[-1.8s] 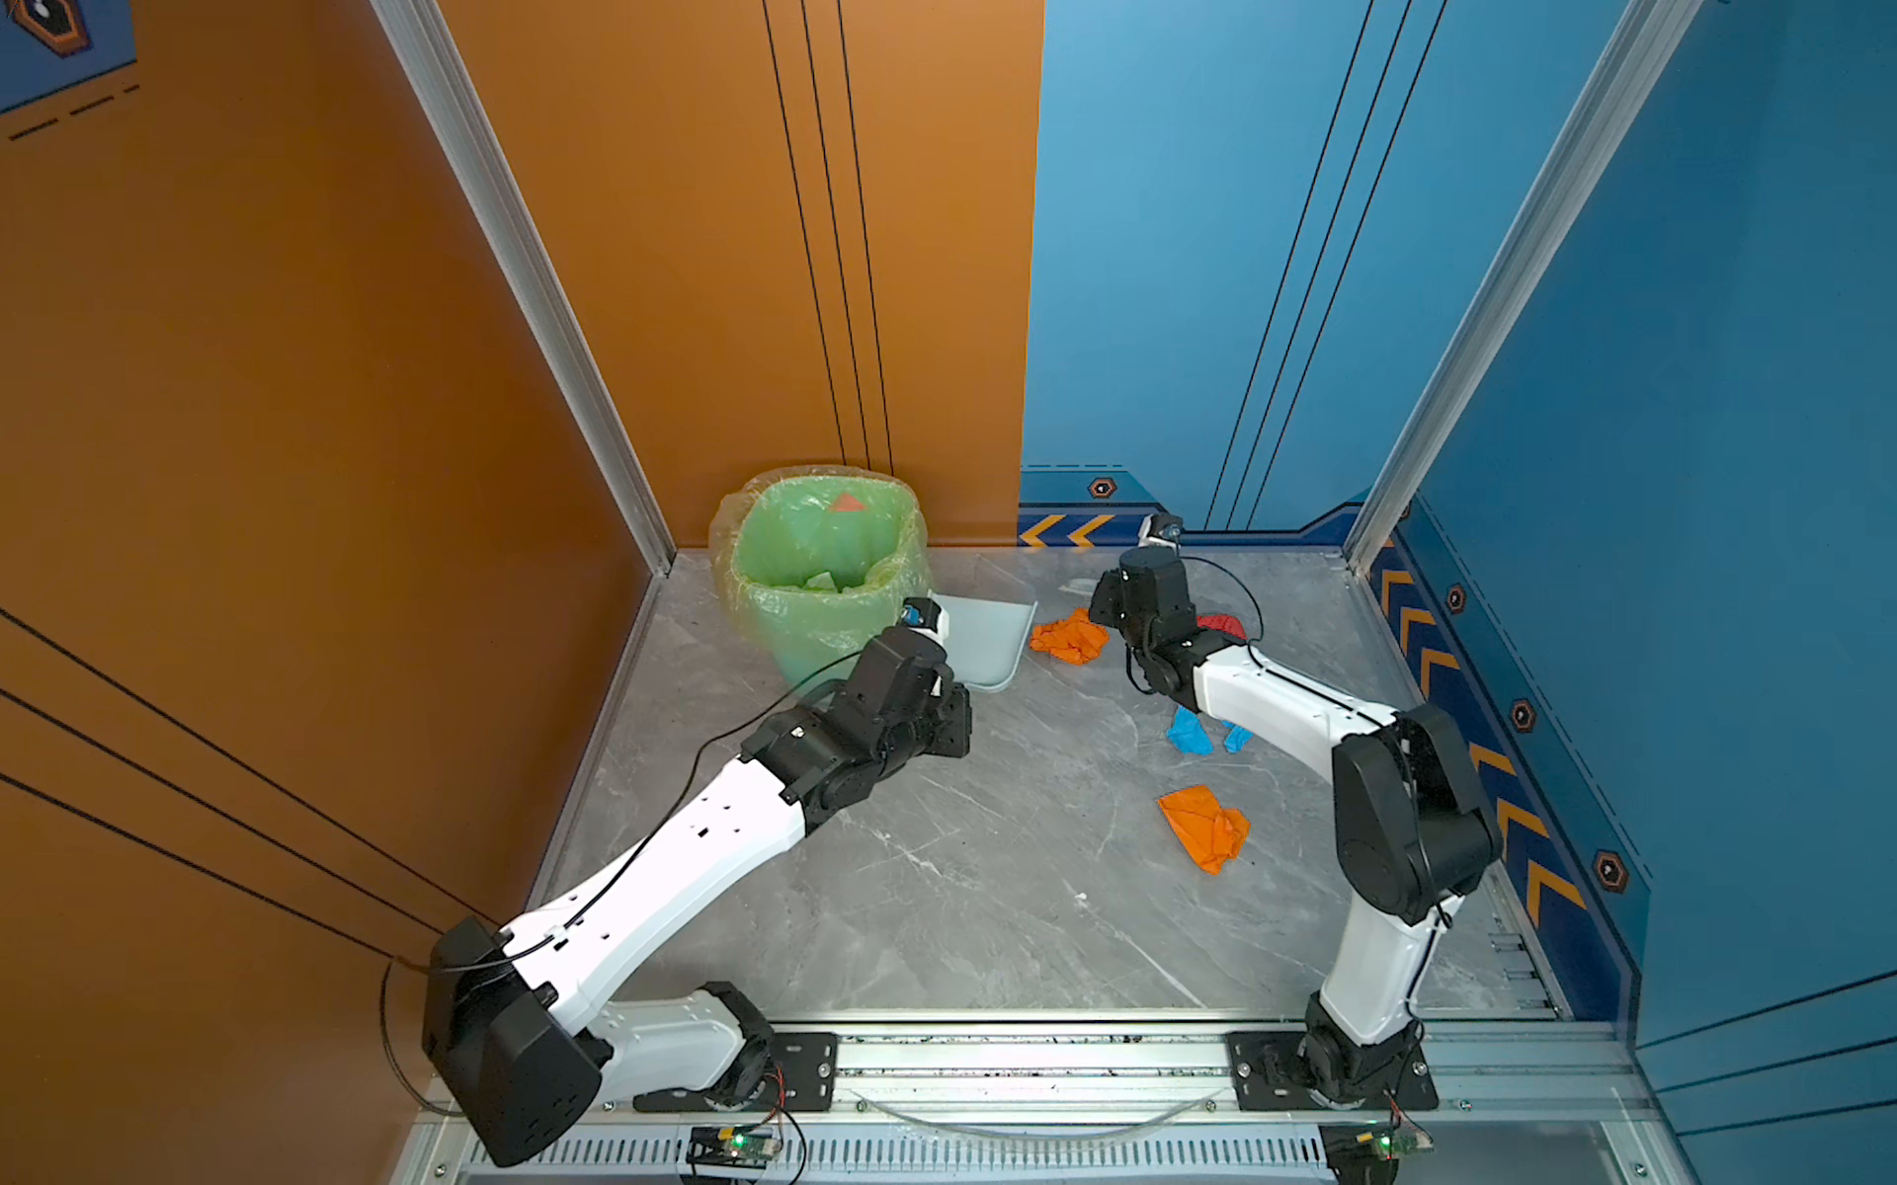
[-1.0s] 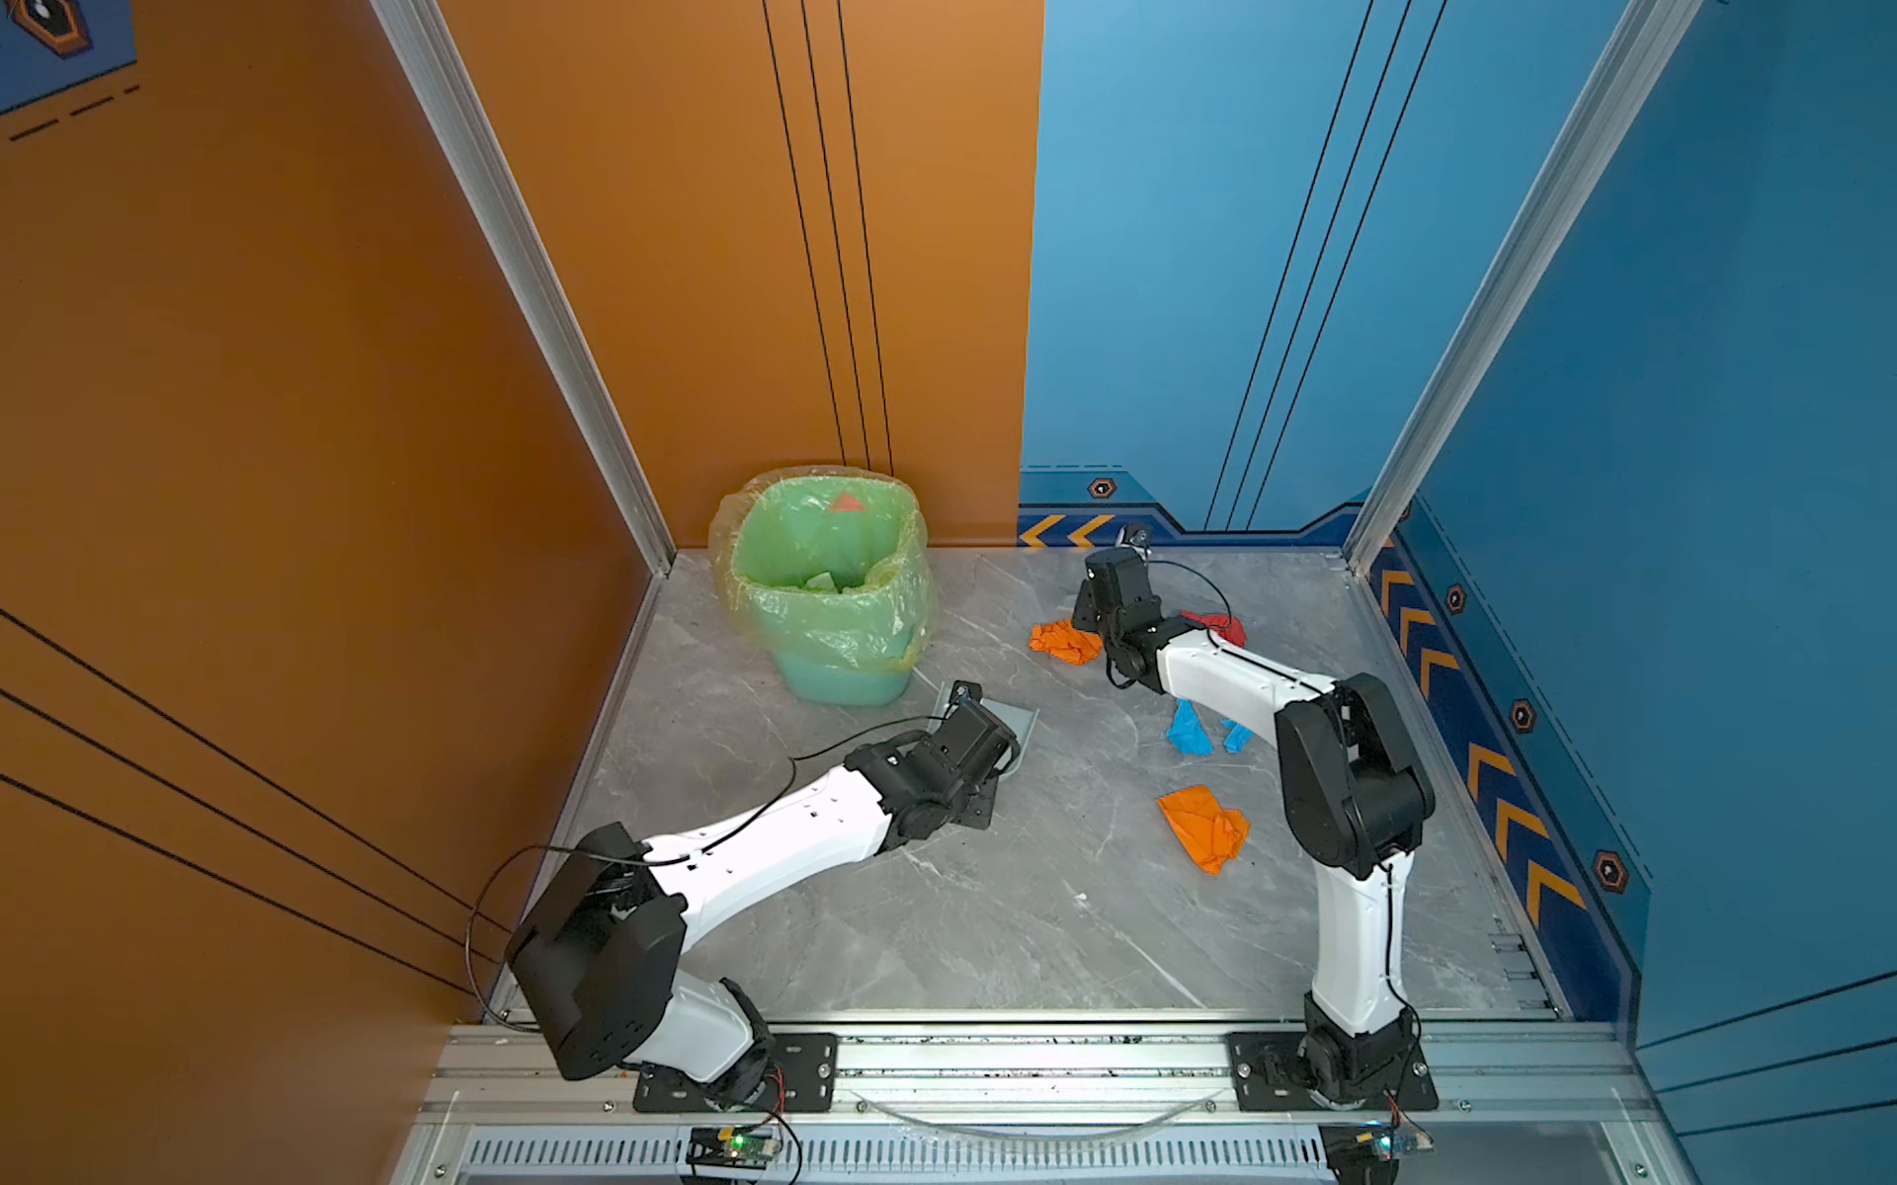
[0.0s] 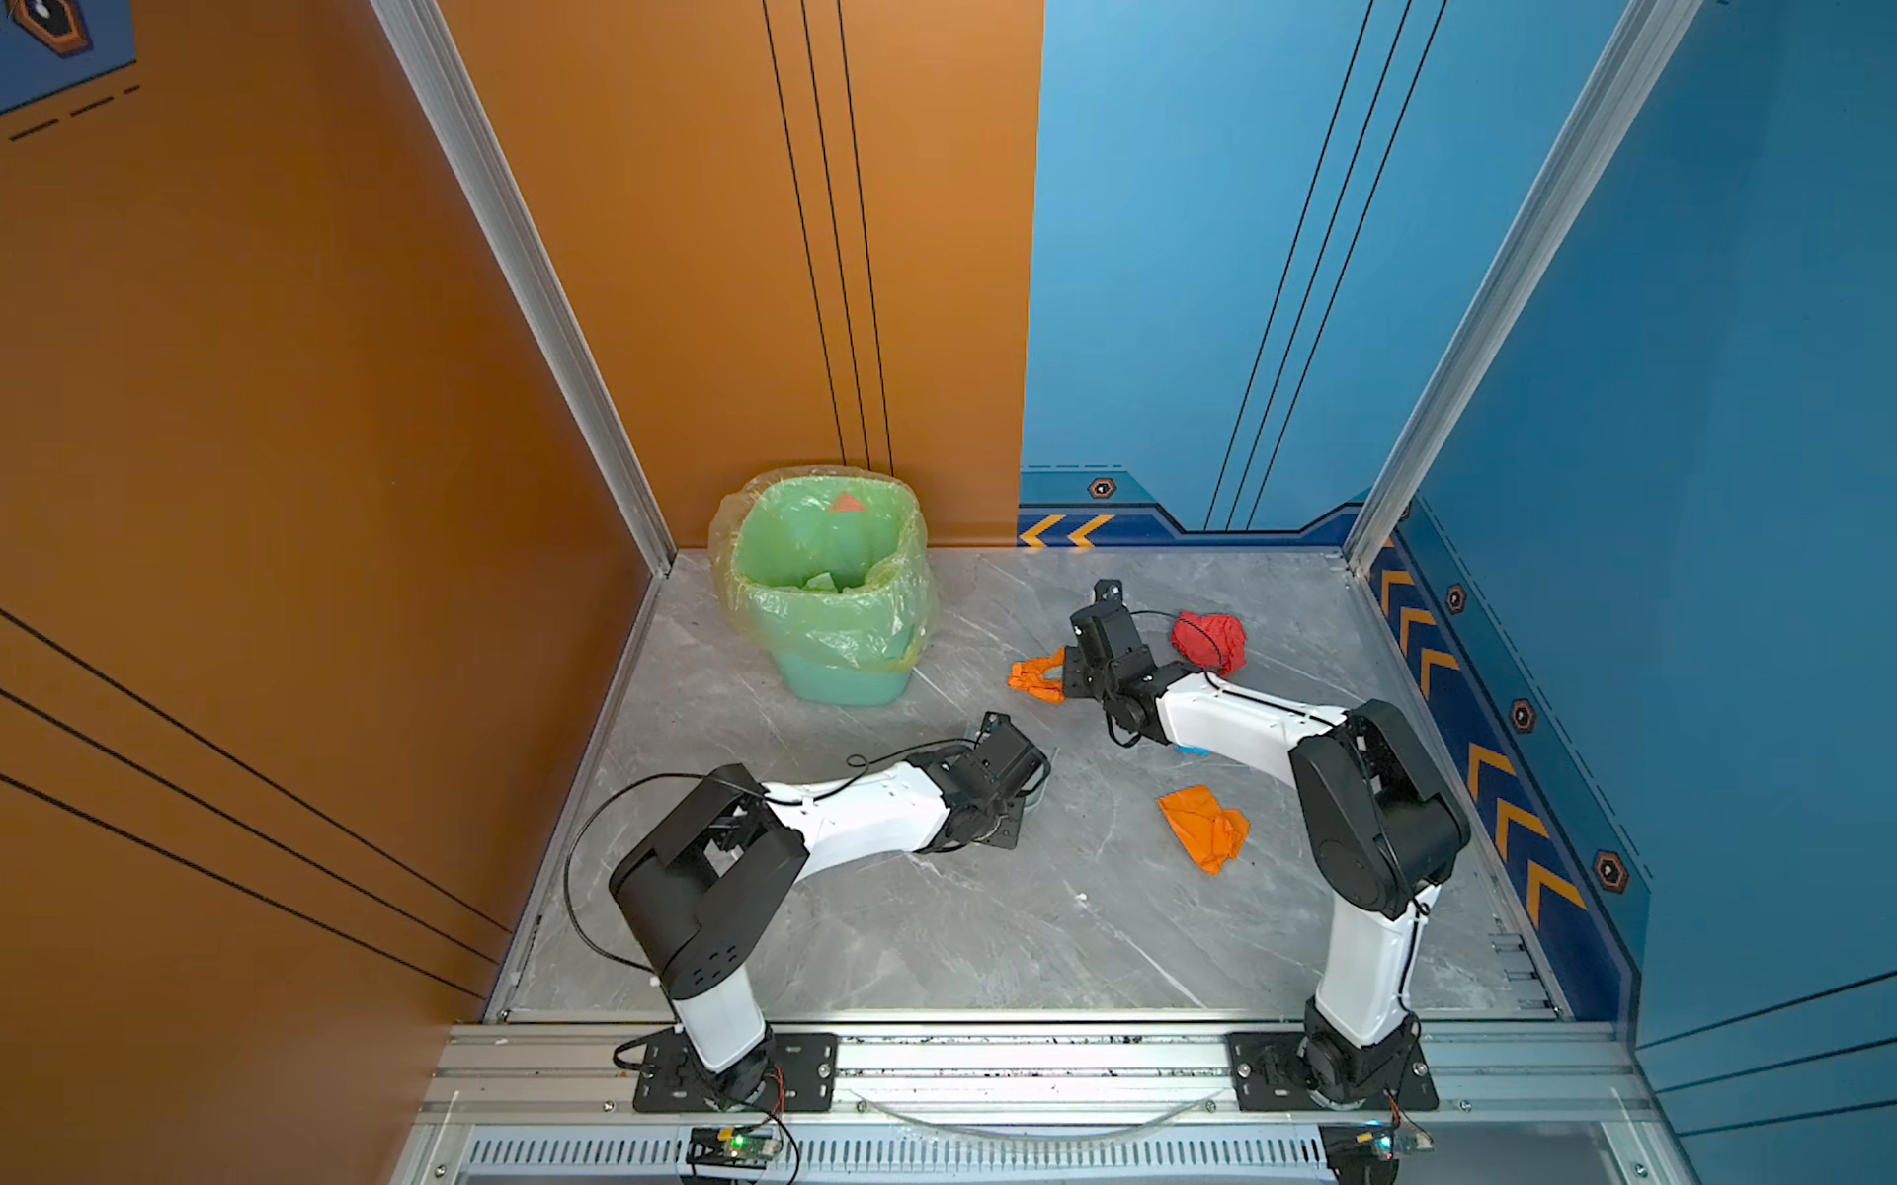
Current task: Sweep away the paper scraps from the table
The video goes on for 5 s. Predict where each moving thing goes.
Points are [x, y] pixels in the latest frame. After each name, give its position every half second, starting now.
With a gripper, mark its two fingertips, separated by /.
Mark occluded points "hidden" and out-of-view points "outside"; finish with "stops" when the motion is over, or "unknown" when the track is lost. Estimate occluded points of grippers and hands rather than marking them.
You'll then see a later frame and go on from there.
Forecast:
pale grey-green dustpan: [1011, 770] [1014, 770] [1011, 770] [1011, 770] [1006, 770] [1004, 771] [993, 777] [973, 780] [960, 777] [966, 743] [999, 691]
small pale hand brush: [1079, 664] [1058, 717] [1063, 745] [1084, 746] [1165, 765] [1198, 817] [1135, 786] [1091, 725] [1071, 682] [1112, 698] [1123, 710]
crumpled orange paper scrap: [1043, 675] [1020, 723] [1020, 753] [1020, 759] [1015, 761] [1013, 762] [1002, 768] [982, 771] [967, 768] [975, 731] [1006, 682]
squarish orange paper scrap: [1203, 827] [1203, 827] [1203, 827] [1203, 827] [1203, 827] [1201, 829] [1156, 799] [1086, 727] [1043, 678] stops
robot's left gripper: [985, 814]/[998, 817] [991, 813]/[1004, 816] [988, 813]/[1001, 816] [989, 813]/[1002, 816] [982, 813]/[995, 815] [980, 813]/[993, 815] [967, 823]/[980, 825] [945, 831]/[959, 832] [933, 825]/[947, 826] [937, 791]/[952, 793] [959, 740]/[974, 743]
robot's right gripper: [1081, 659]/[1093, 659] [1049, 709]/[1060, 706] [1052, 738]/[1062, 734] [1081, 725]/[1092, 721] [1176, 730]/[1189, 731] [1199, 790]/[1212, 791] [1113, 743]/[1125, 743] [1042, 665]/[1054, 663] [1079, 653]/[1091, 652] [1124, 670]/[1136, 670] [1132, 683]/[1144, 683]

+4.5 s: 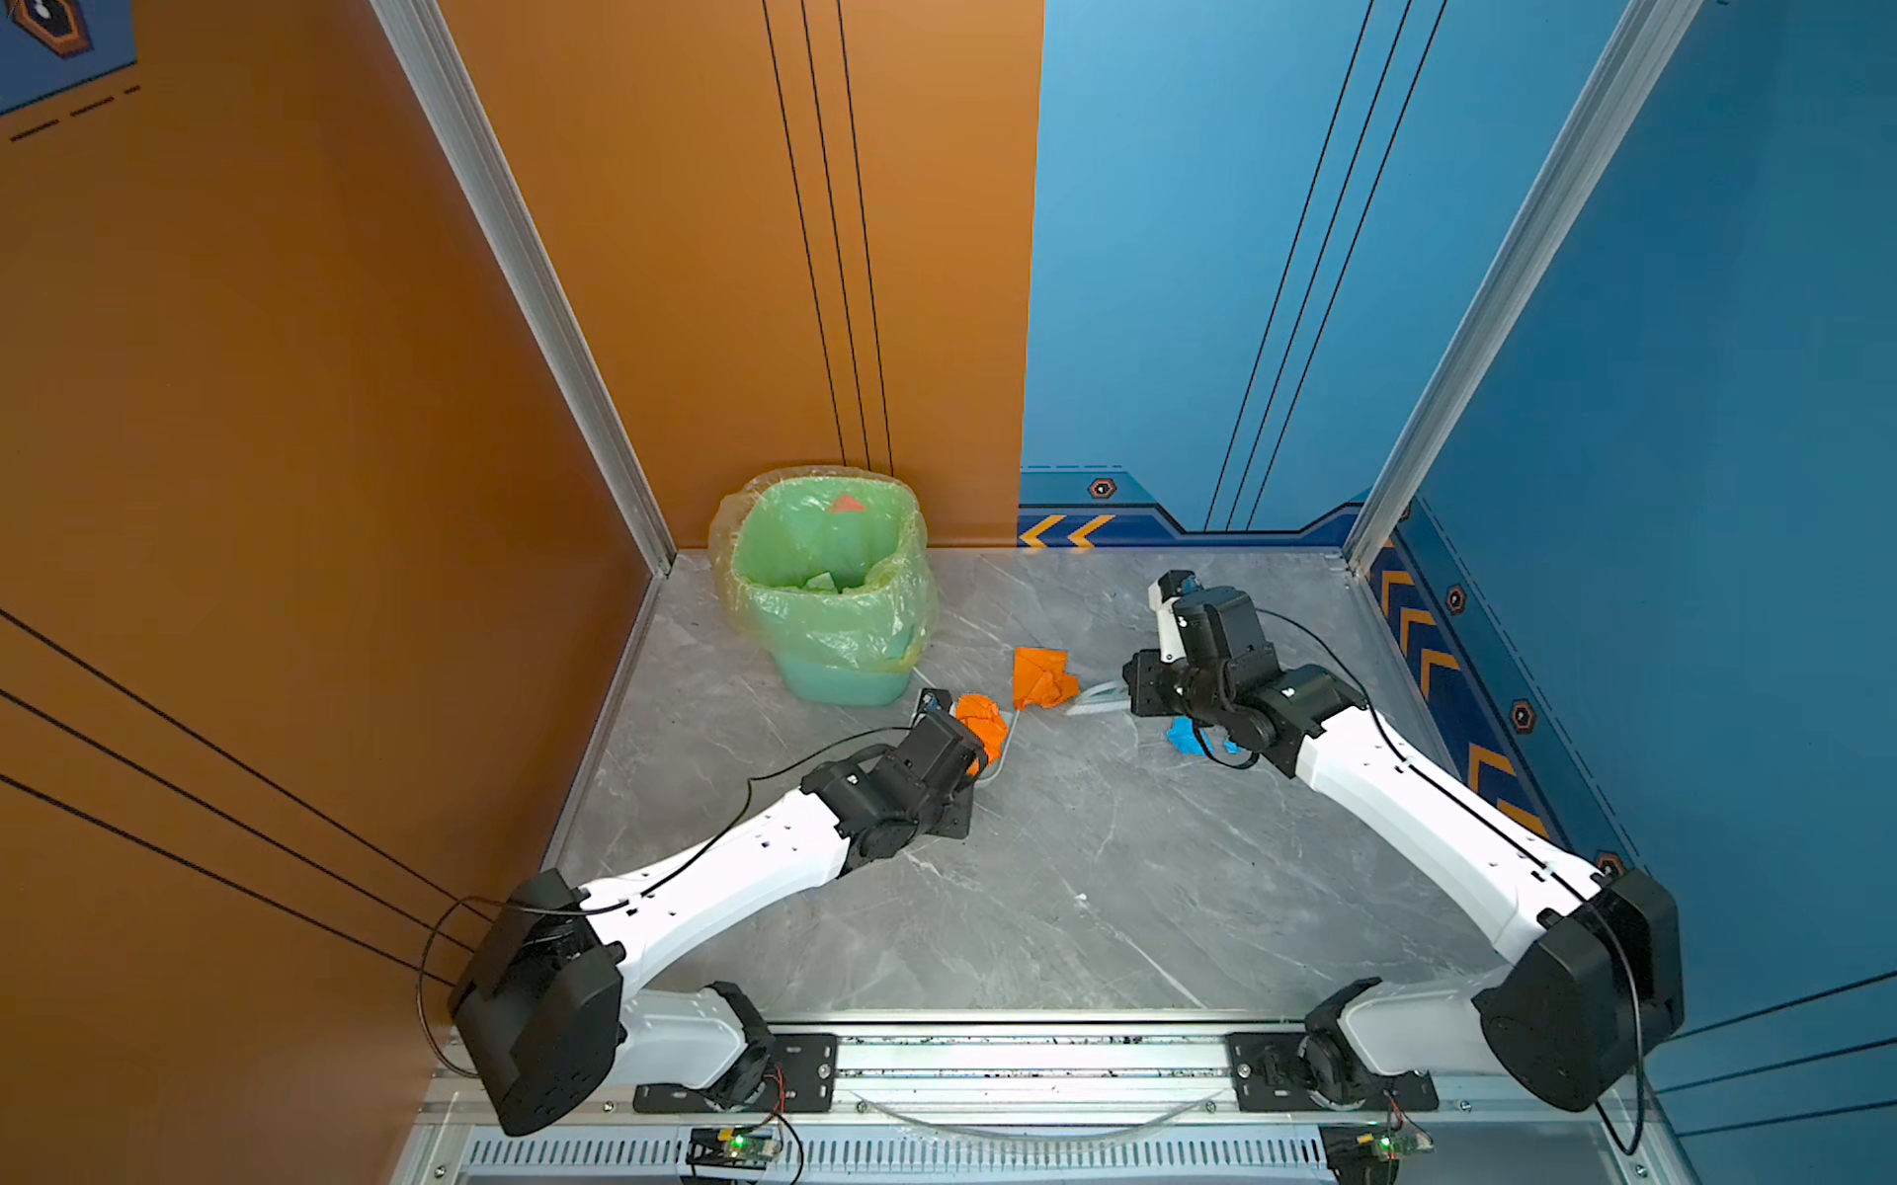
pale grey-green dustpan: [966, 741] [1002, 687] [978, 611] [915, 539] [896, 509] [888, 490] [880, 470] [874, 456] [874, 453] [963, 501] [981, 625]
crumpled orange paper scrap: [975, 729] [1008, 678] [978, 601] [915, 524] [897, 493] [878, 472] [849, 468] hidden hidden hidden hidden
robot's left gripper: [938, 789]/[952, 791] [960, 737]/[975, 740] [939, 656]/[955, 659] [889, 590]/[904, 587] [895, 564]/[904, 557] [888, 534]/[891, 524] [885, 515]/[884, 504] [882, 503]/[878, 492] [886, 504]/[883, 493] [954, 563]/[963, 558] [954, 678]/[969, 679]
robot's right gripper: [1126, 672]/[1138, 671] [1133, 684]/[1145, 684] [1137, 691]/[1149, 691] [1135, 689]/[1148, 689] [1134, 687]/[1146, 687] [1133, 688]/[1144, 688] [1132, 686]/[1143, 687] [1132, 687]/[1143, 687] [1132, 686]/[1144, 687] [1137, 679]/[1149, 679] [1149, 640]/[1161, 641]

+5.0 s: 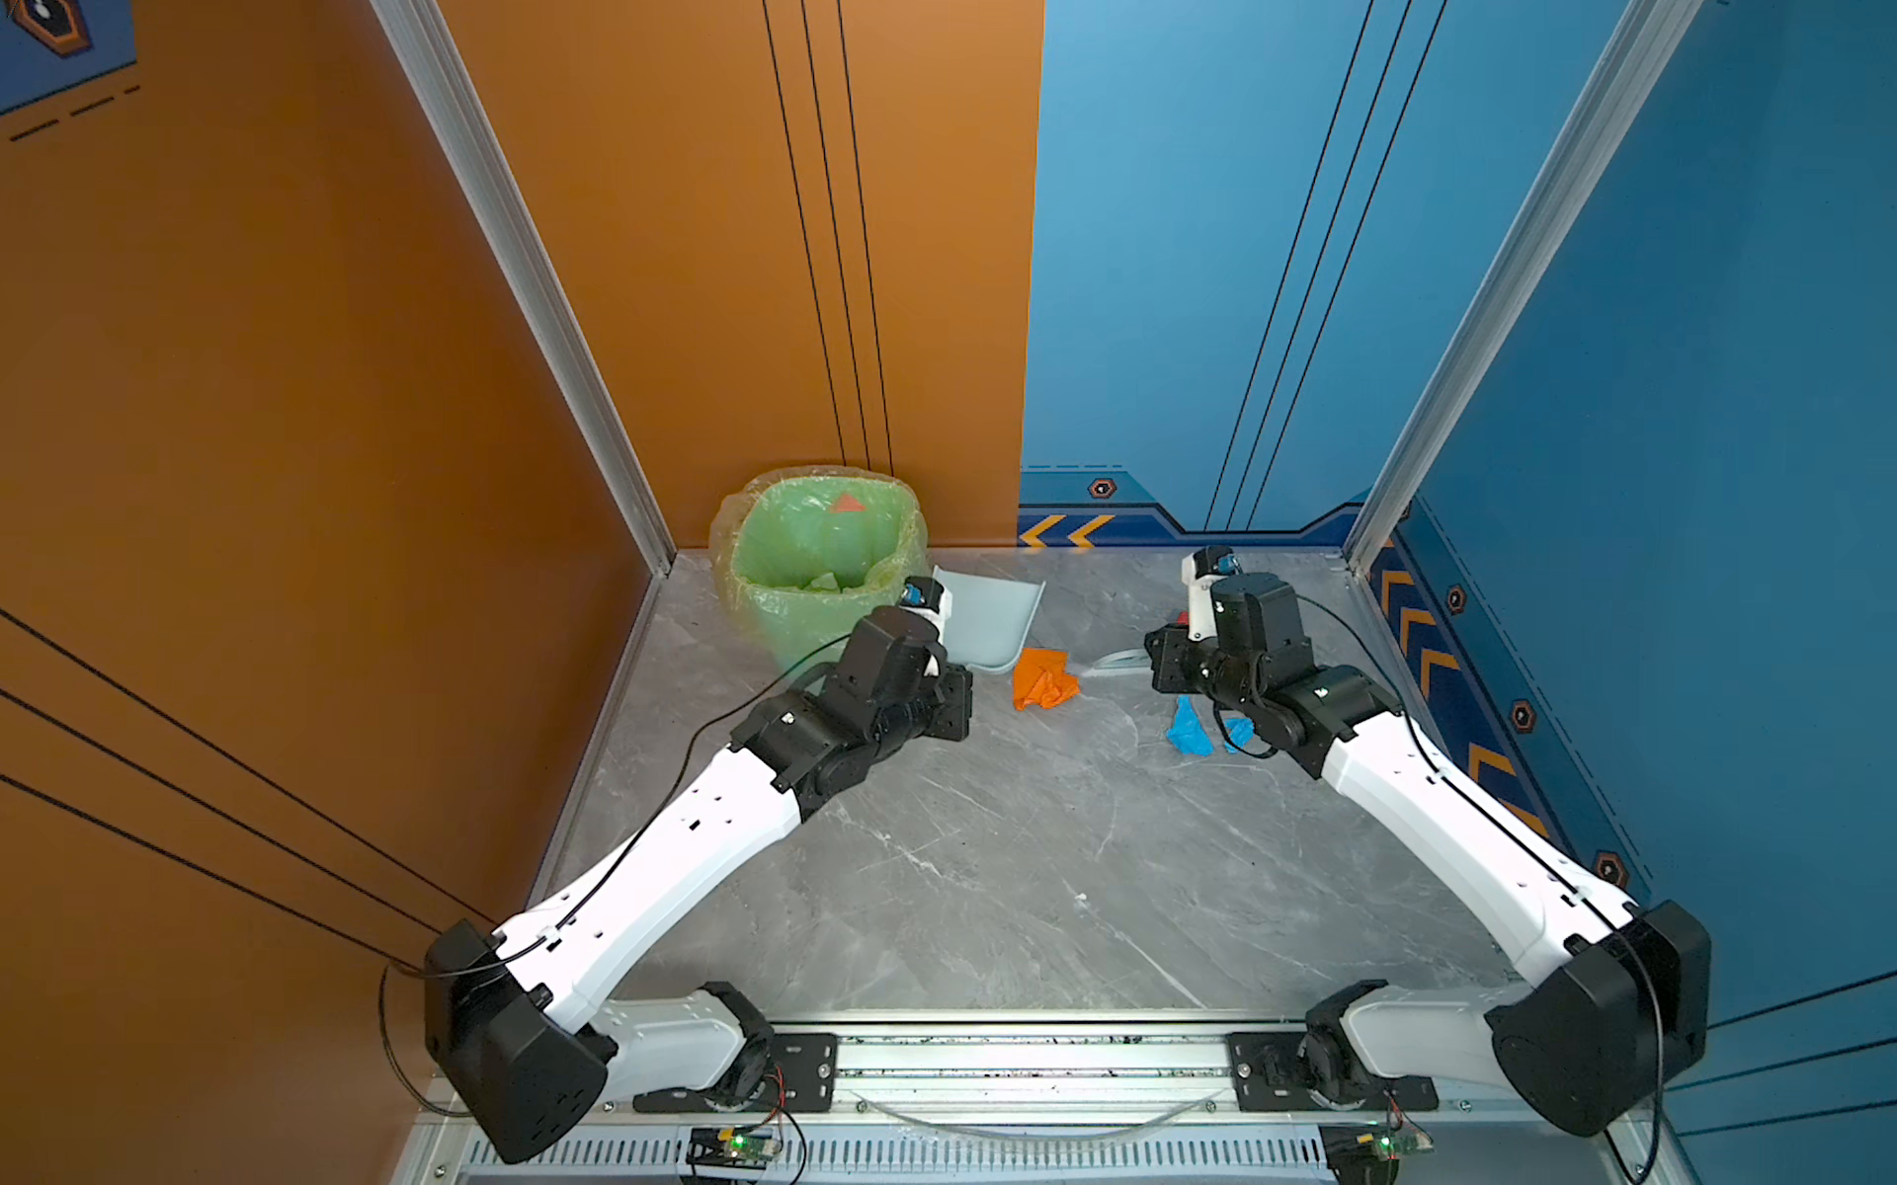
pale grey-green dustpan: [981, 625] [981, 721] [987, 762] [996, 776] [997, 776] [1000, 777] [1001, 779] [1004, 777] [1013, 765] [1010, 722] [987, 654]
small pale hand brush: [1126, 664] [1134, 607] [1119, 611] [1083, 630] [1052, 655] [1048, 698] [1037, 741] [1052, 726] [1097, 708] [1127, 716] [1128, 723]
squarish orange paper scrap: [1043, 678] [1043, 678] [1043, 678] [1043, 678] [1040, 680] [1029, 706] [1015, 766] [1011, 776] [1017, 758] [1012, 713] [986, 646]
robot's left gripper: [954, 678]/[969, 679] [949, 767]/[963, 770] [952, 802]/[966, 804] [966, 822]/[979, 825] [967, 823]/[980, 826] [973, 823]/[986, 826] [974, 825]/[988, 828] [980, 820]/[994, 823] [984, 811]/[998, 814] [989, 771]/[1003, 775] [968, 727]/[984, 730]
robot's right gripper: [1149, 640]/[1161, 641] [1152, 582]/[1164, 583] [1135, 590]/[1147, 592] [1085, 608]/[1096, 609] [1056, 635]/[1067, 635] [1035, 682]/[1046, 680] [1017, 750]/[1027, 746] [1057, 707]/[1066, 708] [1113, 680]/[1122, 681] [1154, 697]/[1164, 699] [1161, 705]/[1172, 707]

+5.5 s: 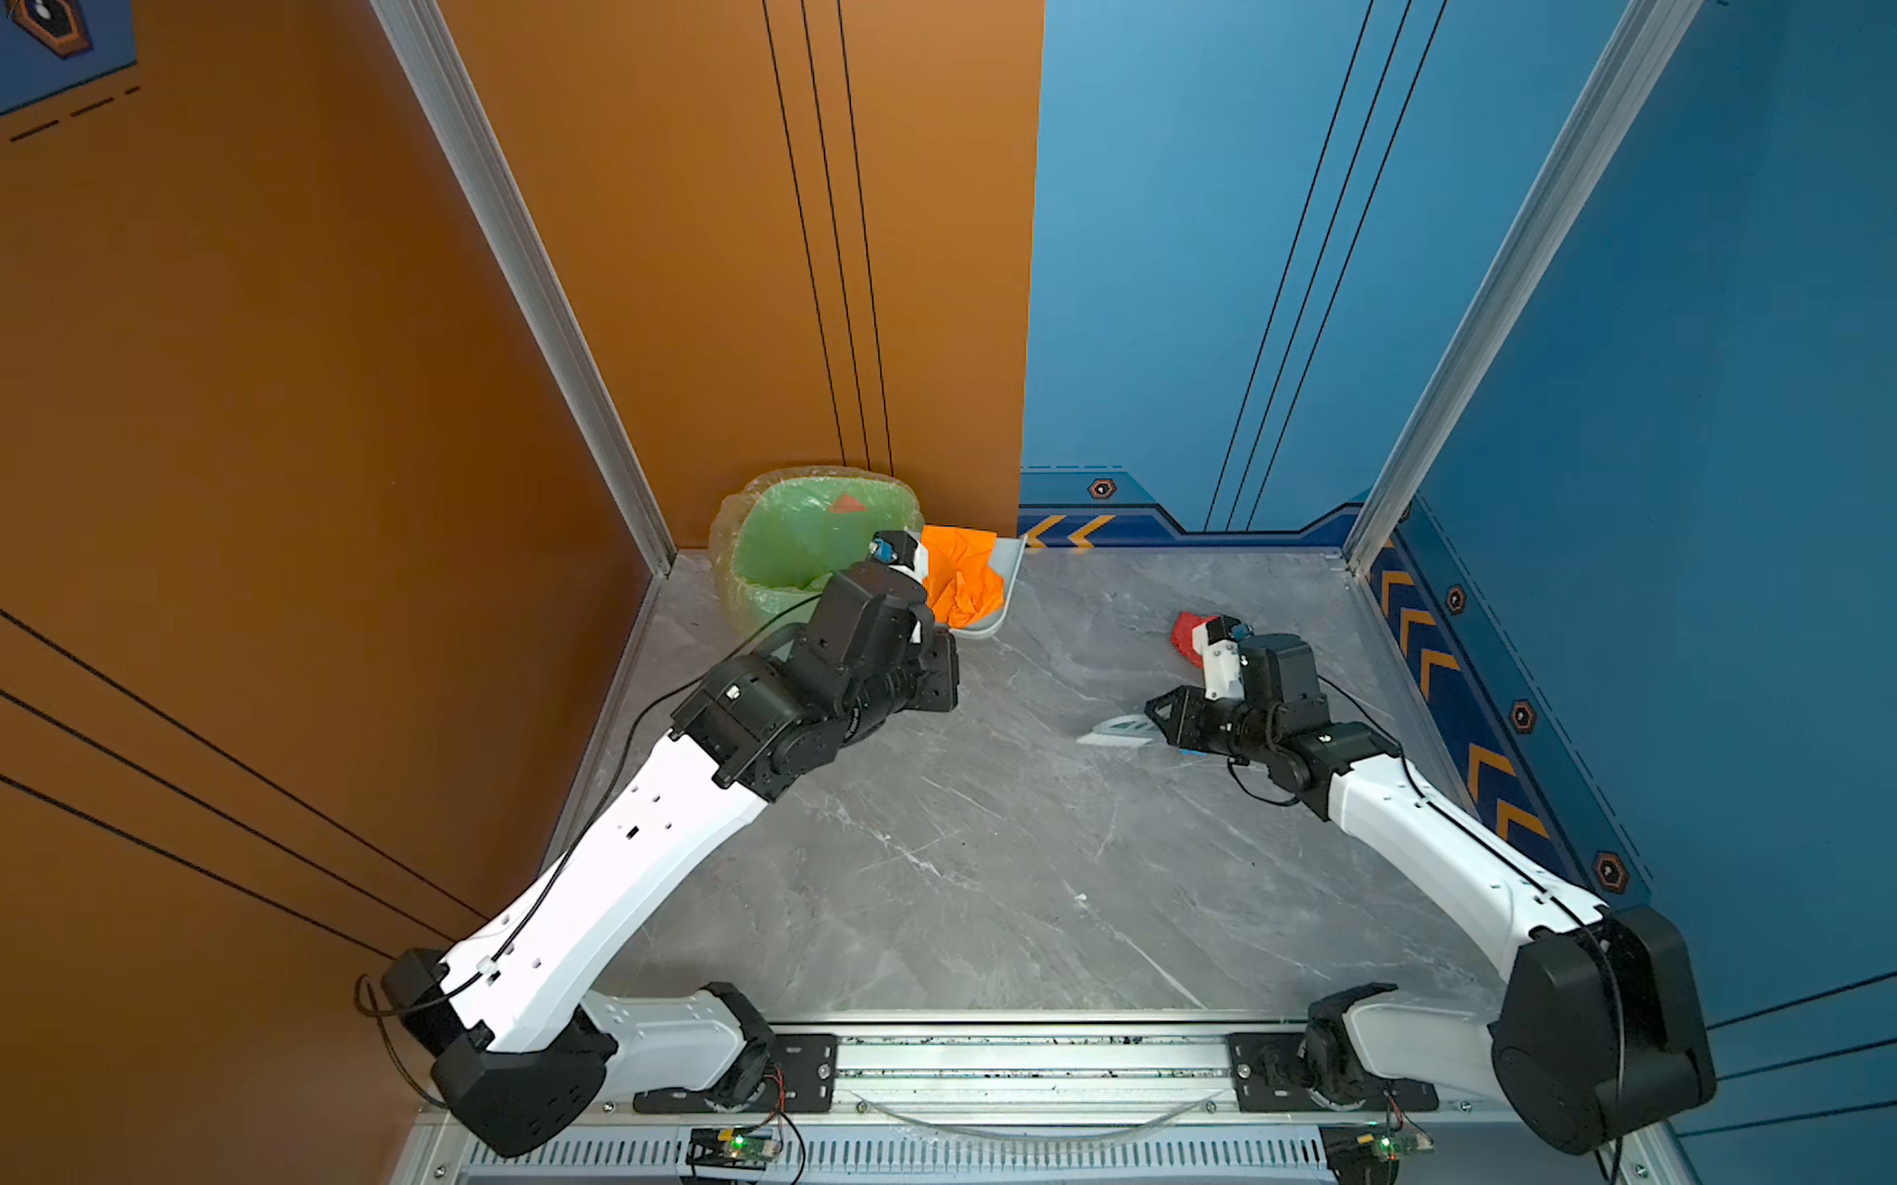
pale grey-green dustpan: [963, 587] [910, 533] [874, 521] [861, 524] [867, 496] [871, 487] [866, 477] [861, 467] [865, 462] [909, 473] [1014, 545]
small pale hand brush: [1129, 729] [1126, 732] [1123, 735] [1126, 729] [1137, 726] [1136, 731] [1135, 733] [1135, 734] [1137, 734] [1158, 720] [1232, 684]
squarish orange paper scrap: [960, 578] [910, 524] [877, 510] [856, 515] [854, 487] [856, 480] hidden hidden hidden hidden hidden
robot's left gripper: [935, 646]/[951, 646] [892, 587]/[907, 585] [872, 570]/[885, 564] [868, 575]/[877, 567] [869, 540]/[874, 530] [871, 540]/[874, 529] [873, 526]/[872, 515] [872, 515]/[868, 503] [871, 510]/[867, 498] [908, 516]/[913, 507] [1002, 598]/[1016, 598]
robot's right gripper: [1148, 708]/[1158, 710] [1144, 708]/[1154, 710] [1141, 711]/[1151, 713] [1142, 704]/[1152, 706] [1156, 704]/[1166, 705] [1152, 707]/[1163, 708] [1149, 712]/[1160, 713] [1149, 713]/[1160, 714] [1148, 713]/[1159, 714] [1167, 700]/[1179, 701] [1261, 664]/[1274, 668]

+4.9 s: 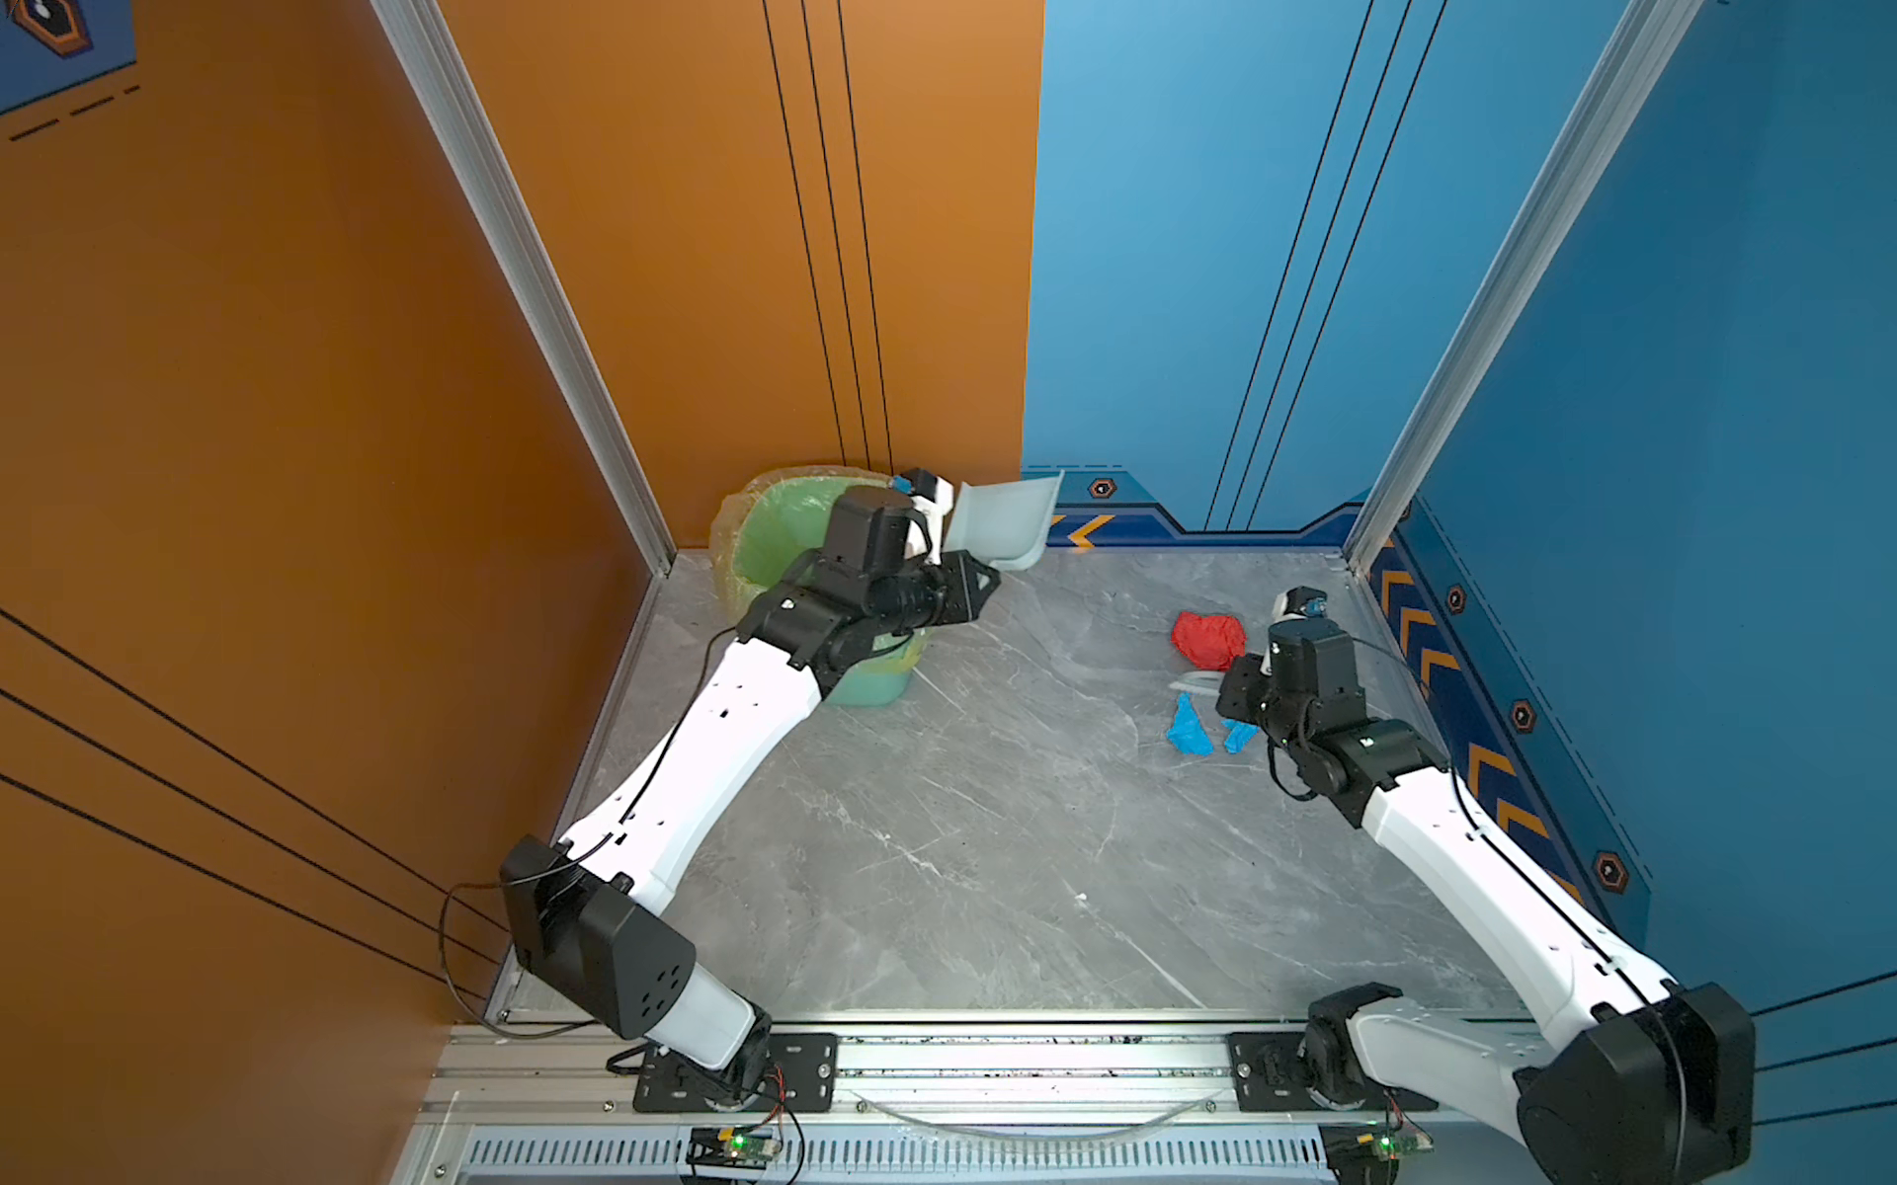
pale grey-green dustpan: [1002, 527] [1061, 611] [1097, 675] [1102, 729] [1113, 757] [1123, 785] [1129, 789] [1137, 793] stops
small pale hand brush: [1215, 687] [1286, 676] [1312, 680] [1320, 686] [1309, 692] [1298, 699] [1270, 701] [1238, 705] [1216, 710] [1242, 708] [1285, 722]
robot's left gripper: [984, 581]/[997, 579] [1017, 651]/[1031, 656] [1047, 697]/[1059, 705] [1053, 753]/[1064, 762] [1065, 790]/[1076, 798] [1077, 803]/[1087, 812] [1086, 808]/[1096, 817] [1090, 811]/[1101, 820] stops
robot's right gripper: [1236, 667]/[1249, 671] [1321, 662]/[1334, 669] [1344, 669]/[1357, 676] [1351, 670]/[1363, 678] [1344, 677]/[1355, 686] [1322, 683]/[1333, 691] [1290, 684]/[1301, 691] [1256, 692]/[1267, 699] [1229, 697]/[1240, 703] [1272, 683]/[1283, 691] [1313, 714]/[1326, 722]

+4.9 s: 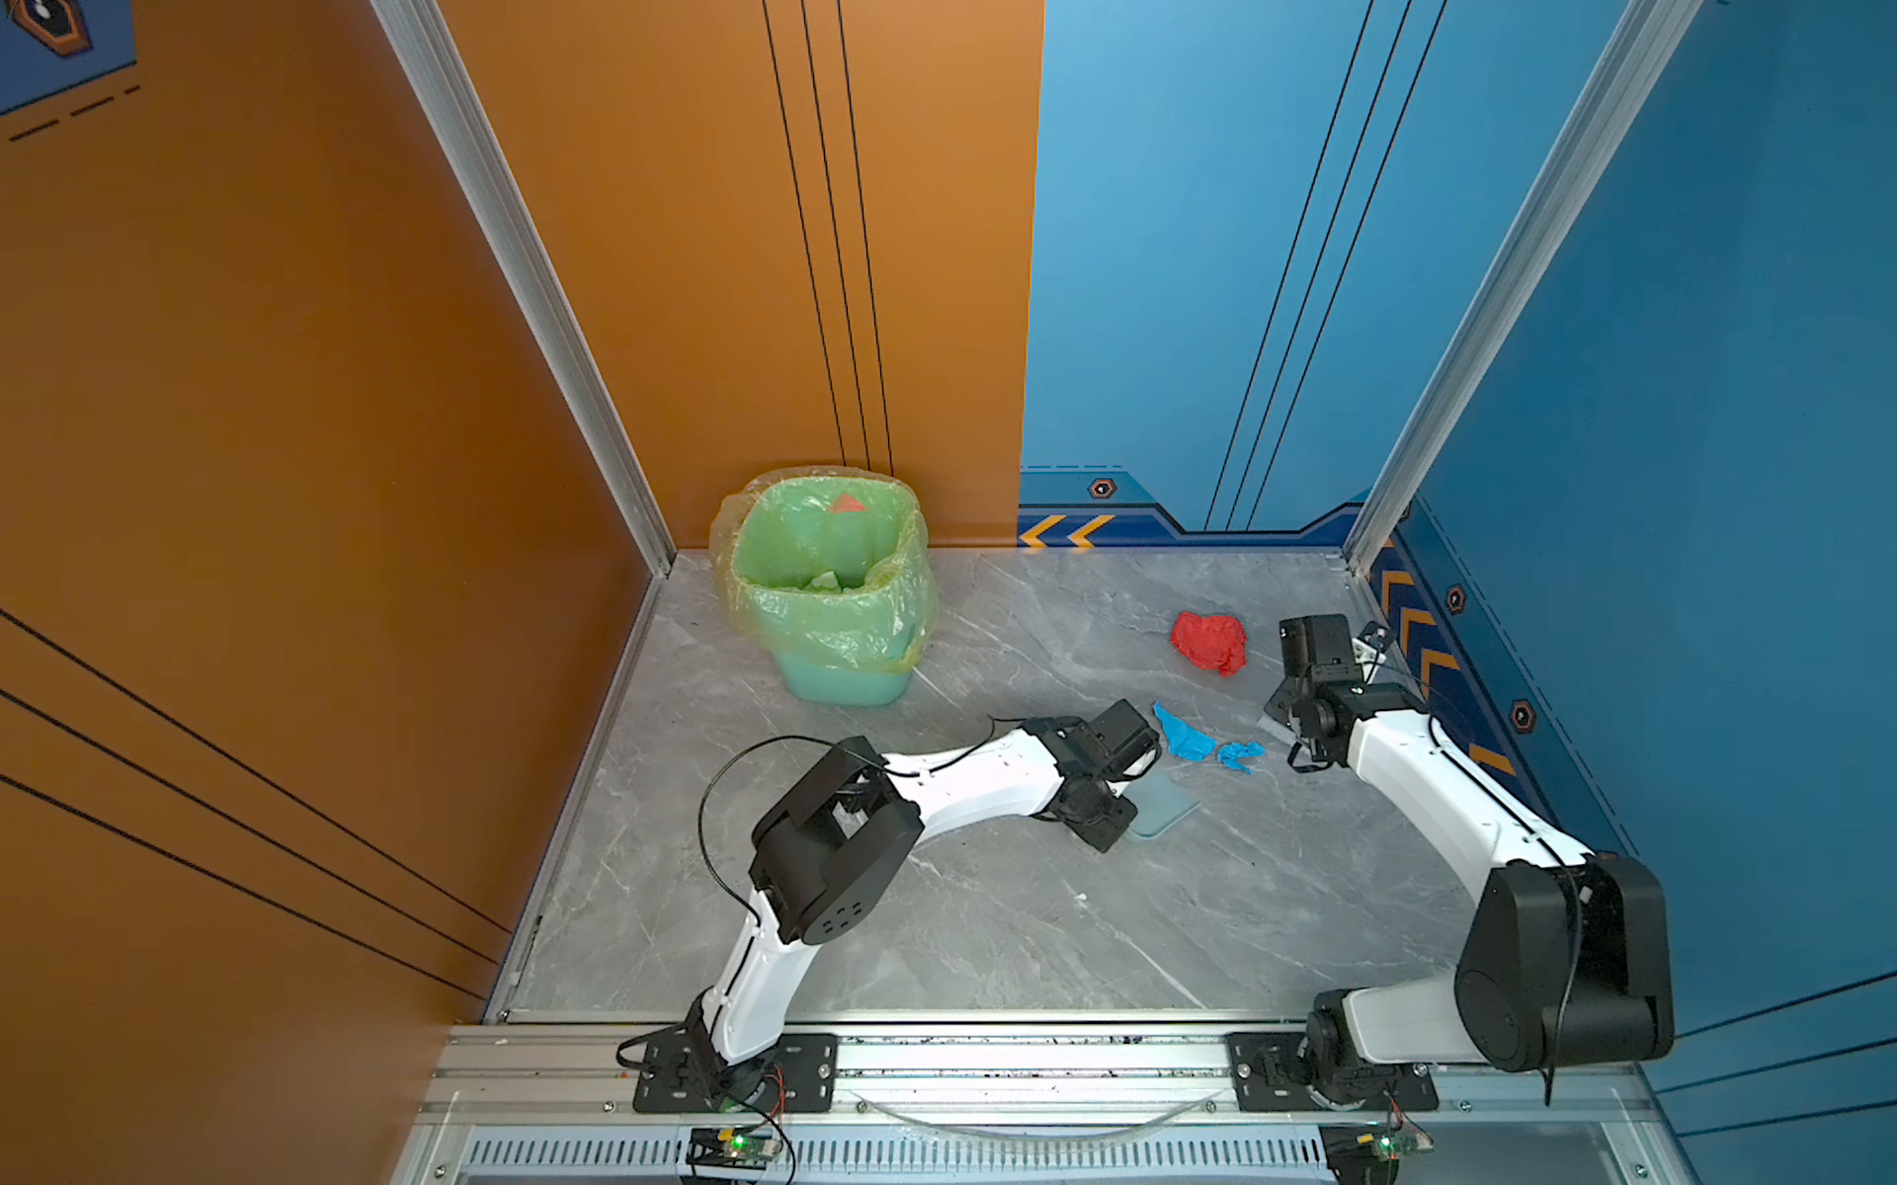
small pale hand brush: [1289, 720] [1270, 730] [1249, 742] [1225, 763] [1207, 763] [1215, 727] [1223, 691] [1210, 696] [1203, 723] [1195, 751] [1186, 767]
larger blue paper scrap: [1183, 735] [1181, 733] [1178, 731] [1170, 726] [1168, 726] [1169, 726] [1171, 726] [1166, 731] [1163, 754] [1158, 783] [1153, 803]
small blue paper scrap: [1239, 755] [1226, 755] [1208, 759] [1174, 775] [1147, 782] stops
robot's right gripper: [1314, 708]/[1326, 716] [1290, 734]/[1302, 741] [1264, 731]/[1276, 737] [1236, 740]/[1249, 746] [1206, 747]/[1219, 751] [1224, 725]/[1236, 728] [1237, 659]/[1249, 664] [1215, 672]/[1227, 675] [1201, 702]/[1213, 704] [1198, 740]/[1210, 742] [1195, 749]/[1209, 751]

